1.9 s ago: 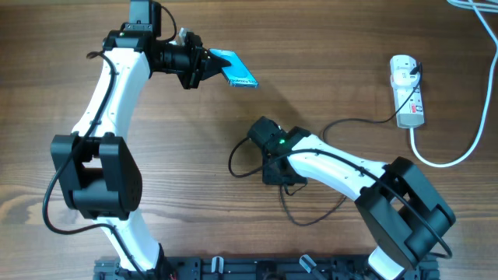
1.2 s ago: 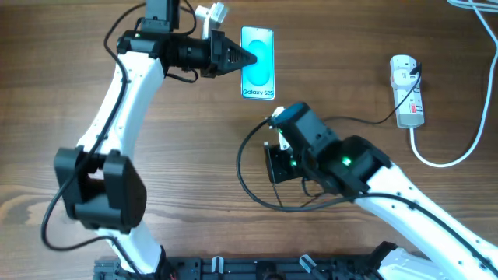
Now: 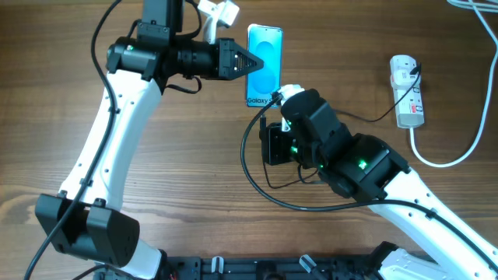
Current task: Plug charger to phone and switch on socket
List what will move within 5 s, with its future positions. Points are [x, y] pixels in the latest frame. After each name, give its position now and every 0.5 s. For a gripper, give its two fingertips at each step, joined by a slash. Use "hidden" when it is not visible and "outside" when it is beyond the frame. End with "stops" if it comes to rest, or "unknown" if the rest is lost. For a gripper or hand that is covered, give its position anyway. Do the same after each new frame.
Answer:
blue-screen Galaxy phone: [265, 66] [265, 68] [265, 68] [265, 68] [265, 67] [265, 67] [265, 67] [262, 68] [254, 71] [259, 95] [258, 104]
black charger cable: [327, 135] [326, 134] [326, 134] [326, 134] [326, 134] [326, 133] [326, 132] [325, 133] [323, 134] [323, 141] [322, 145]
robot's left gripper: [260, 64]/[260, 64] [260, 66]/[261, 66] [260, 65]/[261, 65] [260, 65]/[261, 65] [260, 65]/[260, 65] [260, 65]/[260, 65] [260, 65]/[260, 65] [258, 65]/[259, 65] [254, 69]/[255, 69] [259, 98]/[260, 98] [256, 105]/[256, 105]
robot's right gripper: [262, 133]/[263, 133] [261, 130]/[261, 130] [261, 129]/[261, 129] [261, 129]/[261, 129] [261, 129]/[261, 129] [261, 128]/[261, 128] [262, 127]/[262, 127] [260, 124]/[260, 124] [259, 113]/[276, 110] [247, 140]/[287, 135] [241, 141]/[281, 138]

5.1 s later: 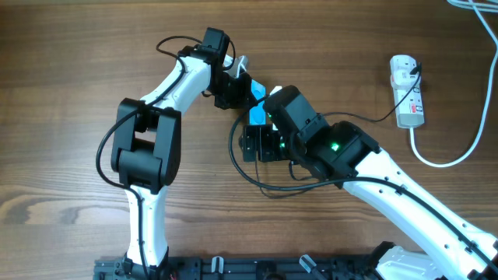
robot's left gripper: [256, 105]/[256, 105] [233, 112]/[250, 109] [180, 65]/[219, 58] stops
robot's right gripper: [241, 141]/[281, 138] [285, 132]/[324, 141] [427, 75]/[458, 102] [435, 87]/[462, 114] [423, 90]/[448, 115] [419, 88]/[442, 114] [409, 97]/[432, 124] [417, 119]/[451, 148] [401, 150]/[425, 187] [399, 155]/[430, 188] [393, 143]/[431, 163]

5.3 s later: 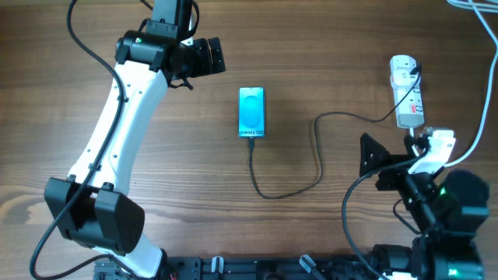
robot's left gripper: [180, 68]/[219, 61] [180, 68]/[219, 61] [180, 68]/[219, 61] [180, 68]/[219, 61] [180, 68]/[219, 61] [180, 68]/[220, 61] [153, 126]/[194, 118] [149, 151]/[187, 148] [145, 162]/[185, 166] [143, 142]/[185, 151] [138, 144]/[179, 147]
robot's right gripper: [364, 135]/[404, 136] [355, 145]/[395, 140] [361, 143]/[404, 141] stops

